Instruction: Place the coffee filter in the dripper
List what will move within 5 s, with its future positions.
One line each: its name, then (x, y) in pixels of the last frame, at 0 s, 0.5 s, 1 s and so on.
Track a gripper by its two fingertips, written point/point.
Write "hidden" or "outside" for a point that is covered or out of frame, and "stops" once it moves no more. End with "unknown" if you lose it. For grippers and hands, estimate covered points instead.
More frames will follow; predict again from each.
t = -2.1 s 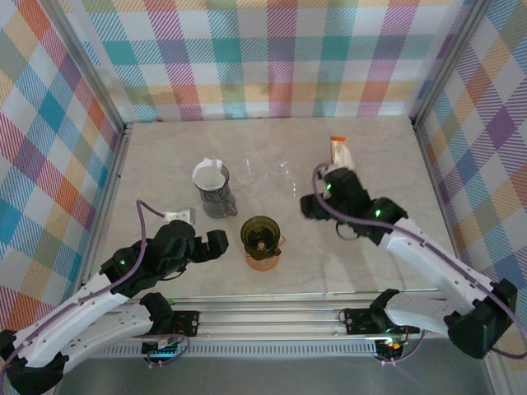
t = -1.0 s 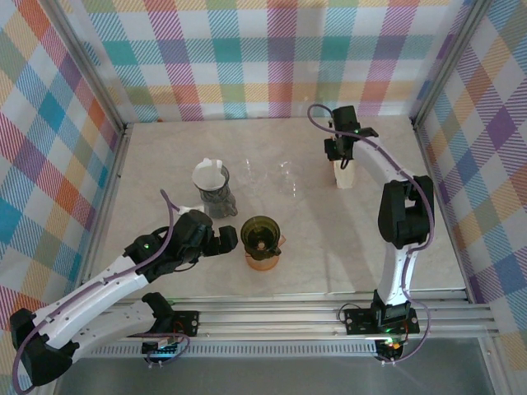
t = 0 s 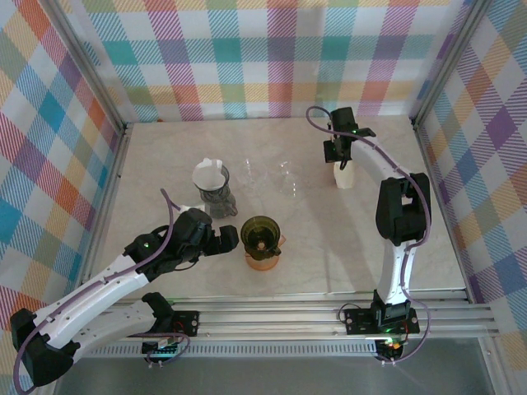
white paper coffee filter: (343, 170) (346, 167) (318, 201) (291, 223) (272, 230) (260, 234) stops
robot's left gripper: (203, 240)/(232, 234) (204, 239)/(232, 234) (202, 239)/(230, 234) (198, 235)/(226, 231) (200, 233)/(228, 230) (220, 230)/(243, 230) (232, 234)/(246, 233) (236, 233)/(250, 232) (237, 233)/(251, 232) (235, 233)/(251, 232) (234, 232)/(247, 230)
robot's right gripper: (337, 153)/(337, 153) (345, 142)/(345, 142) (323, 165)/(324, 165) (283, 217)/(283, 217) (270, 212)/(270, 212) (268, 213)/(268, 213) (270, 211)/(271, 211) (258, 217)/(275, 209) (262, 221)/(272, 217) (268, 221)/(269, 220) (274, 225)/(274, 224)

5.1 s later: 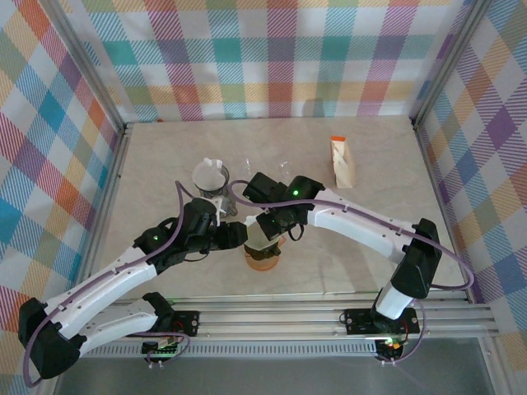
robot's left gripper: (234, 233)/(246, 232) (234, 236)/(245, 234) (233, 237)/(245, 235) (233, 238)/(245, 236) (230, 237)/(245, 235) (231, 238)/(244, 236) (231, 238)/(244, 236) (230, 238)/(245, 236) (226, 230)/(244, 227) (200, 230)/(224, 224) (187, 248)/(213, 239)
robot's right gripper: (274, 224)/(274, 224) (264, 228)/(283, 216) (259, 234)/(278, 223) (261, 239)/(279, 228) (262, 240)/(280, 229) (262, 240)/(280, 228) (262, 225)/(283, 213) (271, 215)/(294, 203) (282, 213)/(306, 202) (302, 234)/(325, 225) (291, 258)/(303, 255)

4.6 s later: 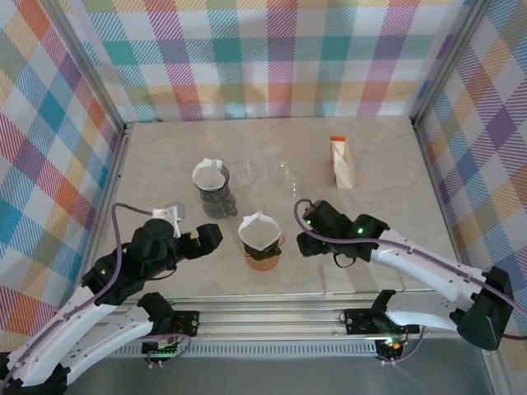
white paper coffee filter: (259, 231) (256, 230) (252, 228) (248, 226) (222, 218) (211, 216) stops
olive green dripper: (261, 237) (257, 236) (253, 235) (249, 234) (224, 226) (214, 224) stops
orange glass carafe: (263, 253) (260, 251) (256, 250) (252, 249) (229, 241) (220, 239) stops
clear glass carafe: (284, 179) (284, 179) (284, 179) (284, 179) (284, 179) (284, 179) (284, 179) (284, 179) (284, 179) (284, 187) (281, 231)
robot's left gripper: (194, 235)/(220, 229) (186, 249)/(211, 239) (185, 250)/(210, 239) (184, 251)/(208, 241) (176, 253)/(200, 242) (171, 245)/(195, 233) (170, 243)/(195, 232) (171, 243)/(197, 231) stops
robot's right gripper: (304, 242)/(326, 234) (289, 259)/(299, 256) (277, 263)/(282, 263) (267, 258)/(271, 258) (239, 244)/(243, 244) (244, 242)/(258, 241) (277, 190)/(295, 188) (297, 187)/(315, 184) (295, 188)/(305, 186) (297, 193)/(300, 192) (293, 240)/(296, 239)

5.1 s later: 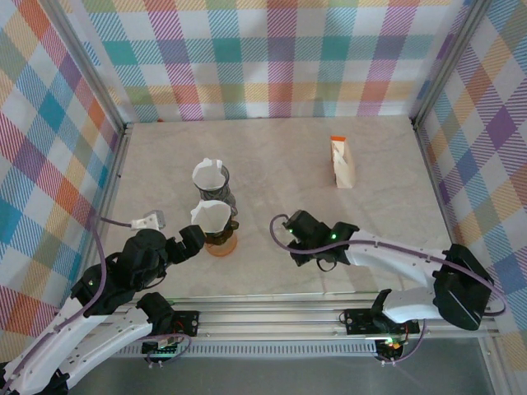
clear glass dripper: (252, 175) (252, 175) (252, 175) (252, 175) (252, 175) (252, 175) (259, 177) (271, 204) (281, 226) (282, 231) (281, 233)
robot's right gripper: (295, 248)/(297, 247) (289, 264)/(297, 259) (271, 239)/(291, 227) (266, 199)/(284, 191) (257, 190)/(271, 182) (260, 186)/(264, 184) (267, 189)/(269, 188) (283, 222)/(285, 221) (294, 241)/(296, 239) (296, 247)/(298, 246) (292, 251)/(298, 247)

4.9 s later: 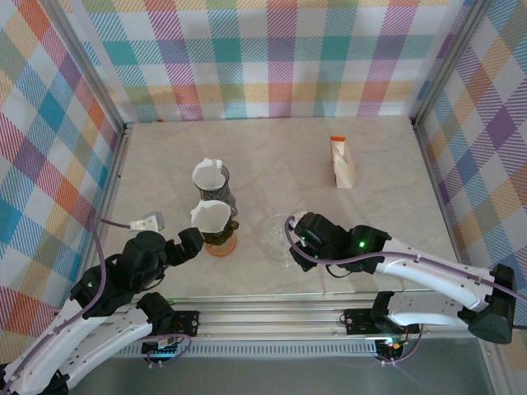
white paper coffee filter: hidden hidden hidden hidden hidden hidden hidden (342, 167) (323, 194) (300, 228) (287, 228)
robot's left gripper: (171, 243)/(198, 232) (171, 243)/(198, 232) (171, 243)/(198, 232) (174, 241)/(201, 231) (179, 239)/(207, 230) (185, 236)/(213, 228) (186, 236)/(214, 227) (186, 236)/(213, 227) (184, 239)/(211, 230) (185, 239)/(212, 231) (191, 239)/(217, 233)
robot's right gripper: (294, 250)/(297, 248) (286, 255)/(305, 242) (302, 217)/(323, 209) (334, 177)/(347, 177) (339, 160)/(346, 159) (341, 162)/(347, 161) (343, 162)/(344, 162) (352, 157)/(352, 157) (324, 191)/(325, 191) (305, 221)/(306, 221) (297, 219)/(297, 219)

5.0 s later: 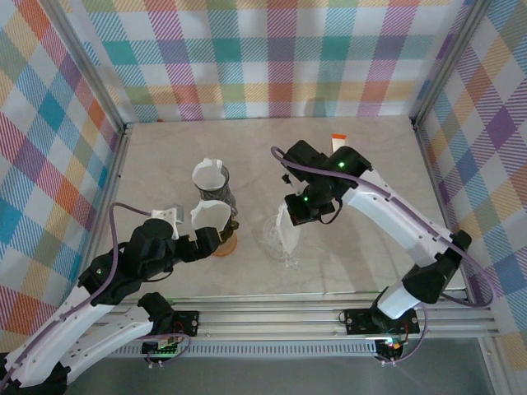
robot's left gripper: (191, 239)/(218, 233) (232, 226)/(251, 226) (260, 223)/(278, 226) (265, 221)/(284, 223) (261, 221)/(277, 223) (261, 221)/(277, 223) (256, 223)/(274, 223) (255, 229)/(268, 229) (254, 232)/(265, 232) stops
robot's right gripper: (297, 219)/(297, 219) (298, 216)/(298, 216) (296, 214)/(296, 214) (295, 215)/(295, 215) (295, 218)/(301, 216) (297, 220)/(298, 220) (295, 221)/(296, 221) (293, 223)/(294, 223) (292, 225)/(295, 223) (284, 226)/(302, 216) (285, 232)/(303, 223)

